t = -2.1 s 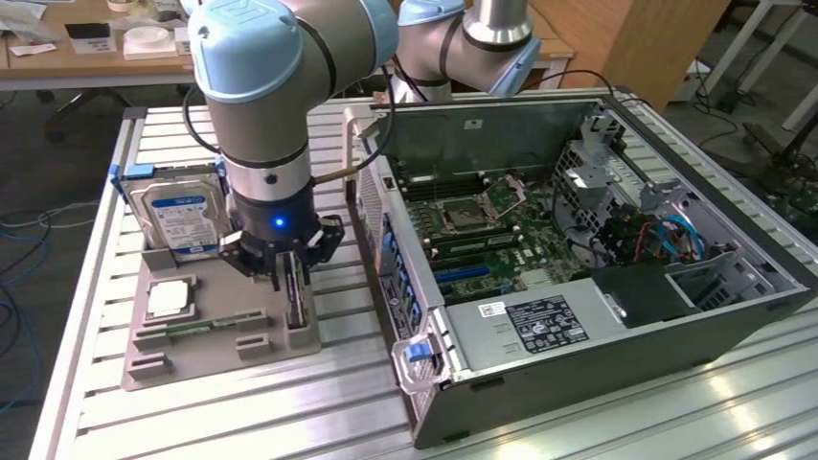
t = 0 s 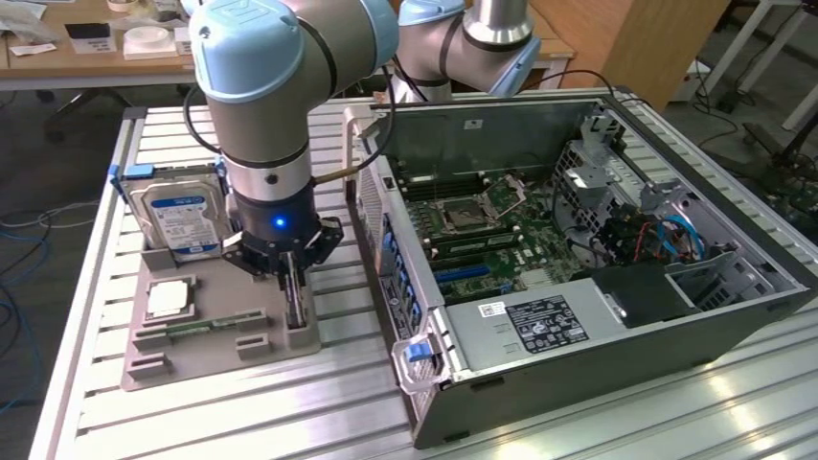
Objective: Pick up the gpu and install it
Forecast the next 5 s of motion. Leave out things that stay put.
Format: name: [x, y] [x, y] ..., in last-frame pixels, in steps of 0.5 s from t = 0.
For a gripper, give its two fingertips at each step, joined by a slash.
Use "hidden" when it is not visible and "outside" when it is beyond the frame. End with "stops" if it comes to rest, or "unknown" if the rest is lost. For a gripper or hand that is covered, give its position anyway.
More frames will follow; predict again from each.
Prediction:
graphics card: [290, 275] [290, 275] [290, 273] [289, 269] [288, 262] [287, 256] [287, 249] [285, 241] [284, 232] [282, 222] [280, 212]
gripper: [297, 282]/[282, 284] [297, 282]/[282, 284] [297, 281]/[282, 284] [296, 277]/[281, 279] [296, 271]/[280, 274] [295, 263]/[279, 266] [294, 256]/[278, 259] [293, 249]/[277, 251] [292, 240]/[275, 243] [291, 229]/[273, 232] [290, 220]/[272, 222]

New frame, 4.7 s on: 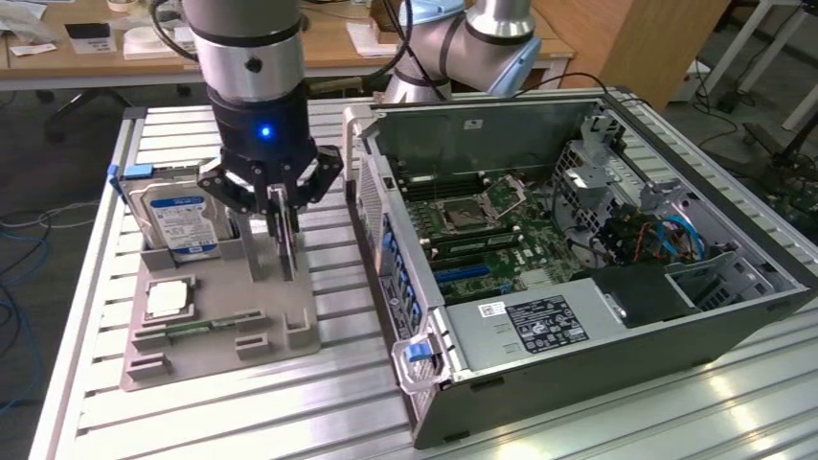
graphics card: [281, 218] [280, 207] [278, 200] [276, 191] [275, 181] [275, 177] [274, 171] [272, 162] [271, 148] [269, 136] [270, 129]
gripper: [290, 225]/[273, 228] [289, 216]/[271, 219] [288, 207]/[270, 209] [287, 199]/[269, 201] [286, 190]/[267, 192] [286, 184]/[266, 186] [285, 184]/[266, 186] [284, 174]/[265, 177] [283, 160]/[262, 162] [281, 144]/[260, 146] [281, 142]/[259, 144]

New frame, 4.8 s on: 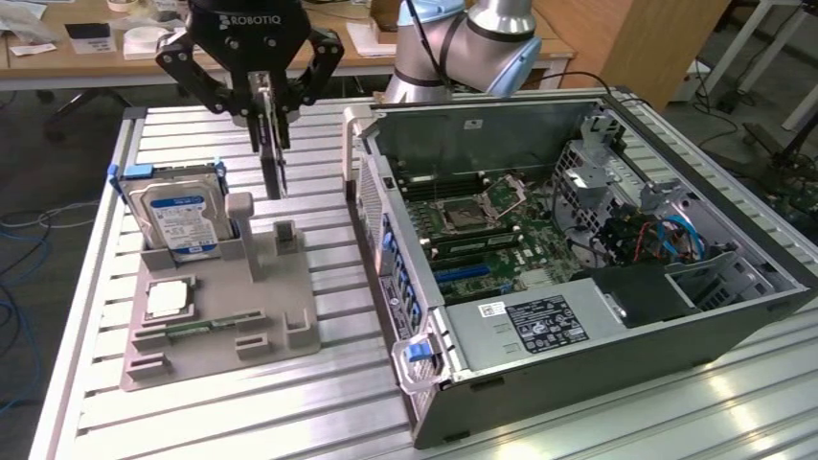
graphics card: [267, 129] [273, 128] [289, 126] [307, 125] [324, 124] [340, 122] [357, 121] [373, 121] [391, 120] [412, 119] [446, 117]
gripper: [281, 142]/[259, 144] [284, 141]/[263, 143] [298, 140]/[278, 142] [315, 139]/[295, 141] [331, 138]/[310, 139] [344, 136]/[325, 138] [359, 135]/[340, 137] [373, 134]/[355, 136] [387, 133]/[369, 135] [400, 132]/[382, 134] [446, 128]/[429, 130]

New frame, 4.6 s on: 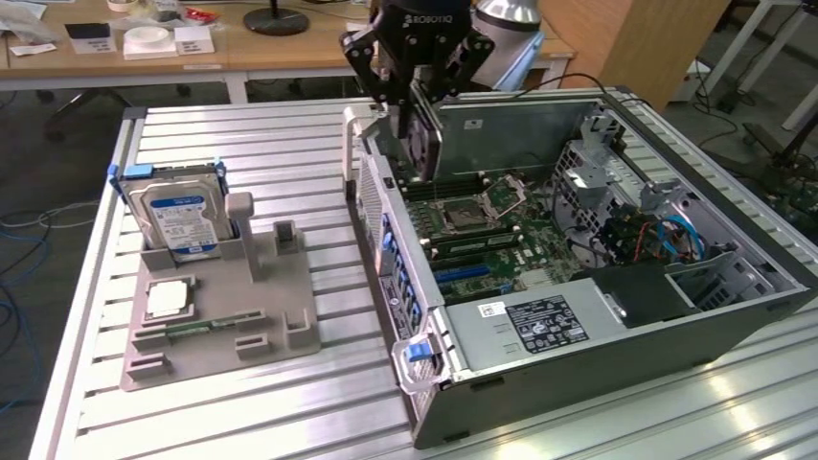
graphics card: [417, 119] [450, 117] [469, 116] [487, 115] [506, 113] [524, 112] [539, 112] [553, 111] [566, 111] stops
gripper: [405, 131]/[387, 133] [450, 128]/[433, 130] [468, 127]/[451, 128] [485, 125]/[469, 127] [502, 124]/[486, 126] [517, 123]/[502, 125] [532, 122]/[518, 123] [547, 121]/[532, 122] [561, 120]/[547, 121] stops

